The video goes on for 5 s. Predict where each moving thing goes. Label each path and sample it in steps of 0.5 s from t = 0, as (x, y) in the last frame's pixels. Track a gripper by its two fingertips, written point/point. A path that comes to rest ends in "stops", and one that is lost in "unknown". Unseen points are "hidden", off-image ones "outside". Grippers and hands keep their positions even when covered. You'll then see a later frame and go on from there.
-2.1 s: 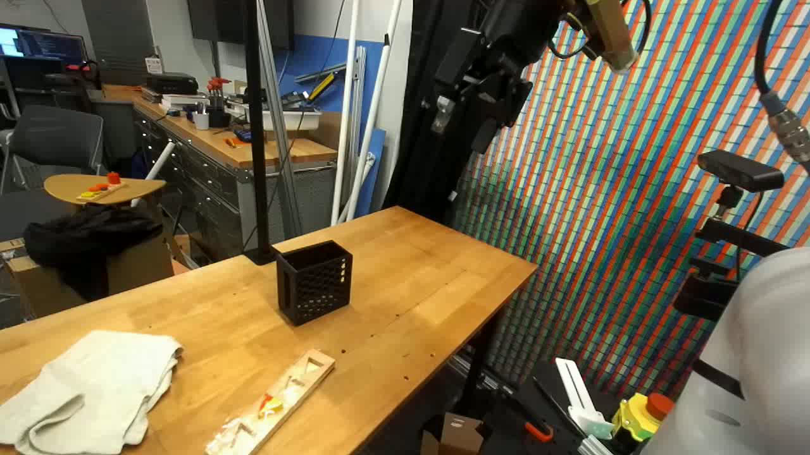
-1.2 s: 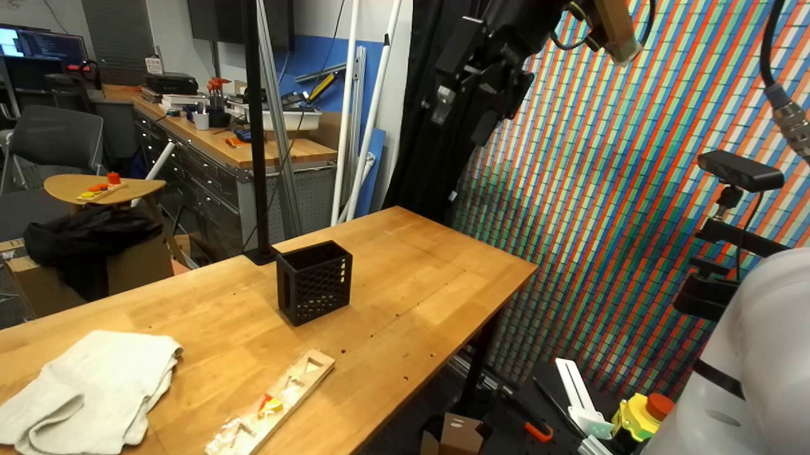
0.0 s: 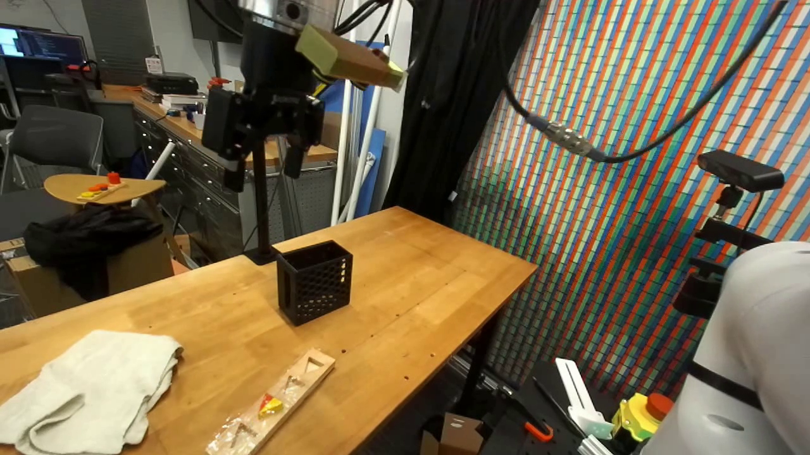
white cloth towel: (92, 392) (92, 392) (92, 392) (92, 392) (92, 392) (92, 392) (91, 396) (94, 389) (97, 379) (135, 327) (181, 282)
gripper: (291, 175)/(239, 187) (212, 189)/(154, 211) (130, 231)/(61, 265) (94, 274)/(27, 314) (109, 303)/(57, 343) (125, 331)/(80, 371) (131, 367)/(85, 408) (112, 385)/(86, 407) (114, 367)/(106, 373) (138, 309)/(130, 314) (166, 263)/(158, 267)

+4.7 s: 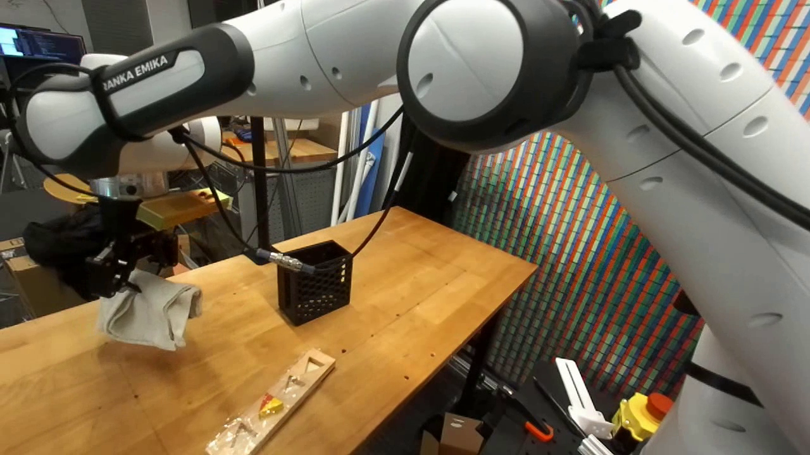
white cloth towel: (148, 308) (198, 268) (248, 228) (278, 216) (295, 223) (307, 232) (311, 242) (313, 251) (316, 260) (320, 266) (322, 269)
gripper: (148, 294)/(139, 298) (184, 249)/(175, 253) (250, 213)/(243, 215) (289, 195)/(283, 197) (305, 204)/(300, 206) (308, 225)/(303, 227) (315, 232)/(310, 234) (317, 246)/(313, 248) (321, 261)/(317, 263) (325, 270)/(321, 272) (326, 278)/(321, 280)

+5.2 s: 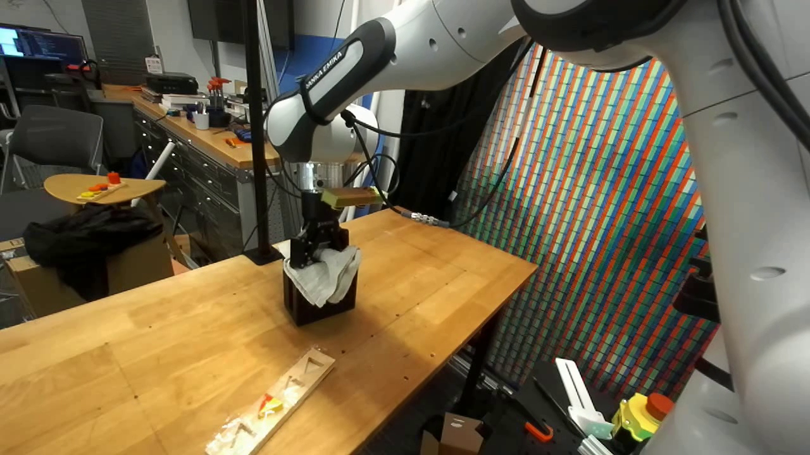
gripper: (326, 277)/(321, 278) (335, 255)/(319, 261) (344, 234)/(315, 245) (342, 217)/(328, 223) (328, 227)/(328, 227) (326, 240)/(326, 240) (324, 252)/(324, 252) (324, 264)/(324, 265) (323, 284)/(322, 284) (319, 287)/(318, 287) (314, 258)/(314, 258)

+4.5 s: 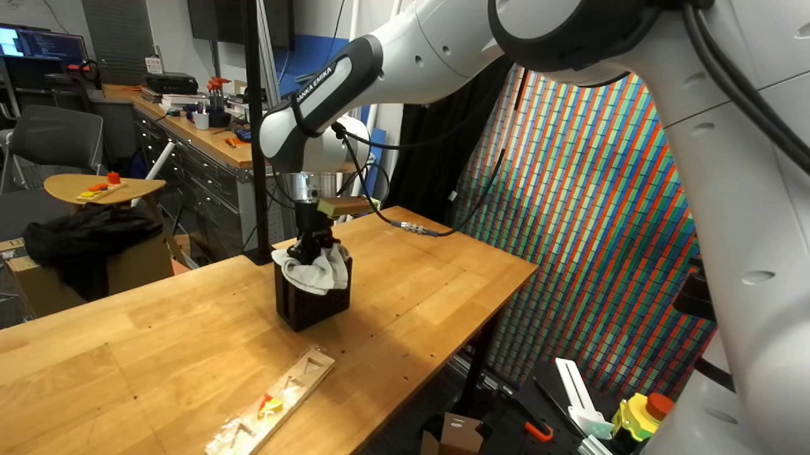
gripper: (319, 286)/(318, 286) (314, 255)/(314, 255) (326, 228)/(325, 228) (345, 243)/(345, 243) (351, 266)/(351, 266) (344, 271)/(344, 271) (329, 274)/(328, 274) (322, 269)/(322, 269) (318, 254)/(317, 254) stops

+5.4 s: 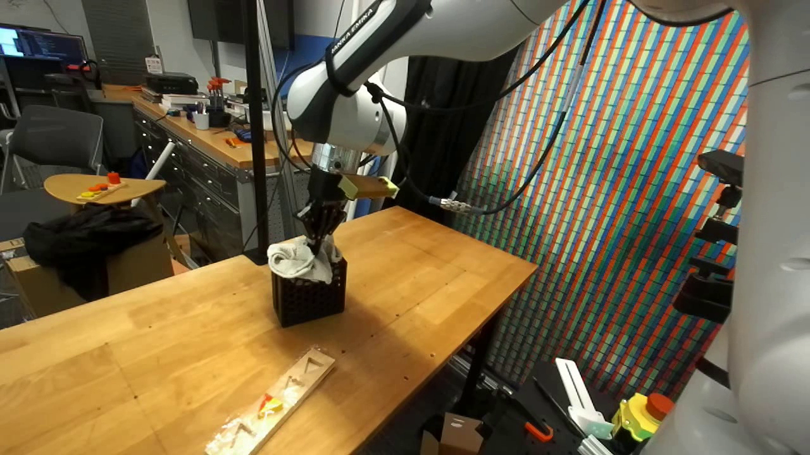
gripper: (313, 254)/(313, 254) (310, 258)/(310, 258) (307, 270)/(306, 271) (309, 282)/(309, 282) (310, 283)/(310, 283) (312, 246)/(311, 246) (293, 219)/(293, 219) (276, 231)/(271, 234) (277, 246)/(266, 254) (289, 245)/(273, 261) (289, 253)/(273, 269)

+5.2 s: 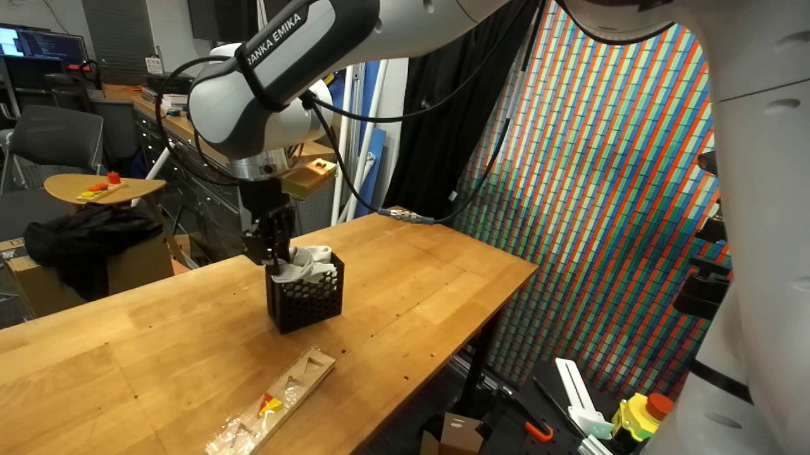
white cloth towel: (302, 267) (301, 265) (305, 264) (309, 262) (313, 260) (317, 259) (319, 259) (318, 263) (318, 269) (317, 271) (311, 274)
black perforated basket: (304, 289) (304, 289) (306, 288) (310, 285) (314, 282) (318, 279) (319, 278) (318, 280) (318, 282) (317, 283) (310, 288)
gripper: (286, 262)/(275, 273) (281, 265)/(277, 268) (285, 259)/(282, 262) (296, 253)/(293, 256) (301, 252)/(298, 255) (301, 253)/(298, 255) (303, 258)/(300, 261) (305, 273)/(302, 276) (300, 280)/(297, 283) (302, 279)/(299, 282) (302, 258)/(285, 270)

